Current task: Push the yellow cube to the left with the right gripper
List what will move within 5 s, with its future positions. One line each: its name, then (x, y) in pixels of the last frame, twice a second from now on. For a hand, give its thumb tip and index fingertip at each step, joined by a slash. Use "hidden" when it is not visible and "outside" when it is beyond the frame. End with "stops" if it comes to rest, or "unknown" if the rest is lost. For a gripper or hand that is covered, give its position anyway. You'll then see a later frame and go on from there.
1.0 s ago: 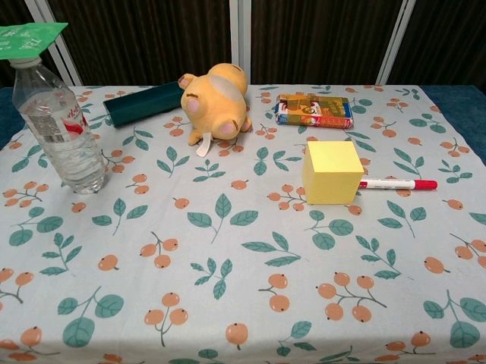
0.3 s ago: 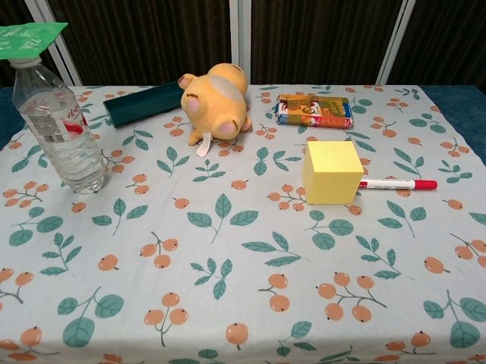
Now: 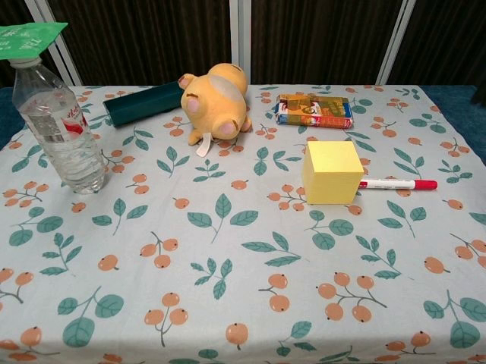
yellow cube: (333, 172) (333, 172) (333, 172) (333, 172) (333, 172) (333, 172) (315, 174) (270, 177) (213, 181) (160, 187) (133, 193)
red and white marker: (396, 184) (396, 184) (396, 184) (396, 184) (396, 181) (406, 170) (386, 171) (335, 174) (279, 178) (233, 178) (236, 180)
right robot hand: outside (422, 187)/(409, 162) (413, 194)/(402, 177) (408, 191)/(399, 174) (406, 187)/(399, 174) (420, 177)/(412, 164) (401, 176)/(392, 164) (350, 179)/(341, 167) (298, 183)/(290, 170) (248, 182)/(240, 170) (252, 183)/(244, 171)

